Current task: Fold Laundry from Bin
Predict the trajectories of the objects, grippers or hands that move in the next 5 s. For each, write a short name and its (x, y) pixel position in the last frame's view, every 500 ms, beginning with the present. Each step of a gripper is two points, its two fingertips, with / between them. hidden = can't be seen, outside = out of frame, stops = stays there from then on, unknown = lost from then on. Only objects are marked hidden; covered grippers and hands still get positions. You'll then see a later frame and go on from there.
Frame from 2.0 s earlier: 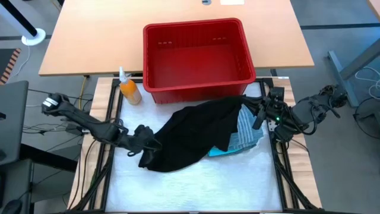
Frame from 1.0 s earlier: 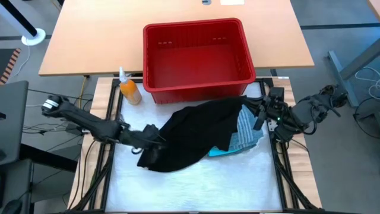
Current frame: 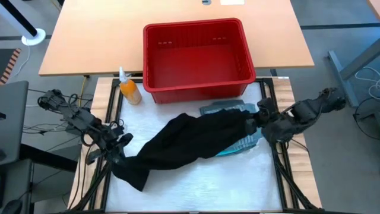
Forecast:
black t-shirt: (182, 143) (185, 143) (183, 147) (180, 151) (180, 151) (180, 152) (179, 153) (180, 151) (187, 139) (195, 128) (205, 117)
robot's left gripper: (126, 166)/(126, 166) (137, 187)/(137, 187) outside (146, 213)/outside (140, 202)/(143, 205) (132, 197)/(135, 199) (140, 200)/(143, 202) (142, 192)/(142, 192) (140, 149)/(140, 149) (133, 126)/(133, 126) (123, 112)/(123, 112)
robot's right gripper: (244, 114)/(244, 114) (246, 105)/(247, 105) (243, 101)/(243, 101) (239, 100)/(239, 100) (235, 99)/(235, 99) (232, 100)/(232, 100) (232, 100)/(232, 100) (232, 99)/(232, 99) (237, 104)/(237, 104) (248, 92)/(248, 92) (268, 79)/(268, 78)

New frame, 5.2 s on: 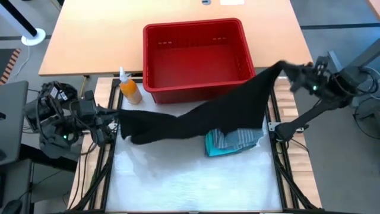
black t-shirt: (210, 112) (217, 104) (221, 100) (215, 104) (206, 117) (199, 141) (193, 165) (191, 170) stops
robot's left gripper: (124, 111)/(124, 111) (123, 107)/(123, 107) (123, 111)/(123, 111) (122, 107)/(122, 107) (121, 109)/(121, 109) (119, 133)/(119, 133) (114, 191)/(114, 191) (111, 200)/(111, 200) (118, 211)/(118, 211) (113, 200)/(113, 200) (118, 211)/(118, 211)
robot's right gripper: (276, 66)/(276, 66) (290, 56)/(291, 56) (307, 50)/(307, 50) (297, 59)/(297, 59) (298, 114)/(298, 113) (272, 152)/(271, 152) (264, 180)/(264, 180) (272, 166)/(272, 165) (274, 182)/(274, 182) (275, 179)/(275, 178) (272, 183)/(272, 183)

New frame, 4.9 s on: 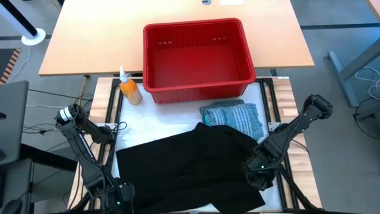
robot's left gripper: (118, 211)/(118, 211) (118, 207)/(118, 207) (111, 200)/(111, 208) (115, 183)/(116, 191) (118, 177)/(119, 185) (126, 166)/(130, 172) (122, 171)/(128, 173) (120, 170)/(126, 174) (124, 149)/(124, 149) (123, 148)/(126, 150) (118, 155)/(125, 158)
robot's right gripper: (271, 184)/(272, 184) (269, 179)/(271, 176) (250, 145)/(255, 139) (244, 139)/(249, 132) (246, 139)/(248, 137) (250, 133)/(250, 133) (250, 132)/(251, 132) (251, 133)/(251, 133) (250, 132)/(251, 132) (248, 133)/(248, 133) (247, 132)/(248, 132)

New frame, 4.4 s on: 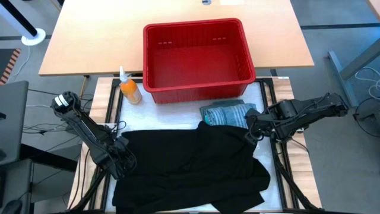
black t-shirt: (188, 168) (188, 168) (188, 168) (189, 168) (191, 168) (193, 165) (191, 154) (190, 147) (190, 144) (190, 140) (191, 136)
robot's left gripper: (123, 149)/(125, 150) (119, 155)/(126, 157) (120, 157)/(126, 160) (127, 160)/(127, 160) (137, 153)/(137, 153) (142, 137)/(142, 137) (127, 126)/(127, 126) (115, 130)/(115, 130) (106, 122)/(106, 122) (108, 111)/(108, 111) (109, 102)/(109, 102)
robot's right gripper: (249, 133)/(249, 132) (247, 132)/(248, 132) (246, 132)/(247, 132) (246, 135)/(247, 135) (255, 147)/(255, 147) (251, 143)/(251, 142) (255, 136)/(255, 136) (259, 123)/(259, 123) (269, 104)/(269, 104) (277, 93)/(277, 93) (278, 92)/(278, 92)

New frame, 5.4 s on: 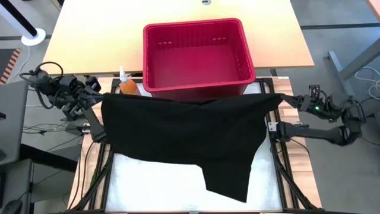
black t-shirt: (191, 133) (201, 131) (206, 137) (206, 140) (205, 136) (205, 127) (203, 114) (201, 120) (202, 123) (185, 88) (202, 117)
robot's left gripper: (105, 98)/(105, 98) (104, 98)/(104, 98) (99, 109)/(99, 109) (103, 109)/(103, 109) (99, 102)/(99, 102) (91, 85)/(91, 85) (81, 78)/(81, 78) (78, 101)/(78, 101) (89, 91)/(89, 91) (26, 40)/(26, 40) (92, 101)/(92, 101)
robot's right gripper: (277, 96)/(277, 96) (299, 96)/(299, 96) (311, 102)/(311, 102) (313, 111)/(313, 110) (309, 105)/(309, 105) (309, 94)/(308, 94) (320, 75)/(320, 75) (326, 83)/(325, 82) (325, 74)/(325, 74) (322, 5)/(321, 5) (284, 58)/(284, 57)

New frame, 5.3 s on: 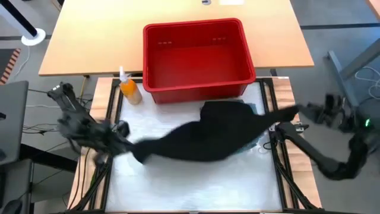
black t-shirt: (213, 134) (208, 145) (204, 151) (203, 153) (202, 153) (202, 153) (201, 154) (201, 154) (201, 154) (197, 154) (196, 154)
robot's left gripper: (137, 149)/(137, 149) (145, 178)/(145, 178) (147, 210)/(147, 210) outside (154, 186)/(154, 186) (169, 213)/(169, 213) outside (156, 185)/(156, 189) (149, 177)/(148, 182) (118, 159)/(119, 165) (120, 160)/(121, 165)
robot's right gripper: (292, 106)/(292, 105) (277, 129)/(277, 129) (263, 117)/(263, 117) (260, 116)/(260, 116) stops

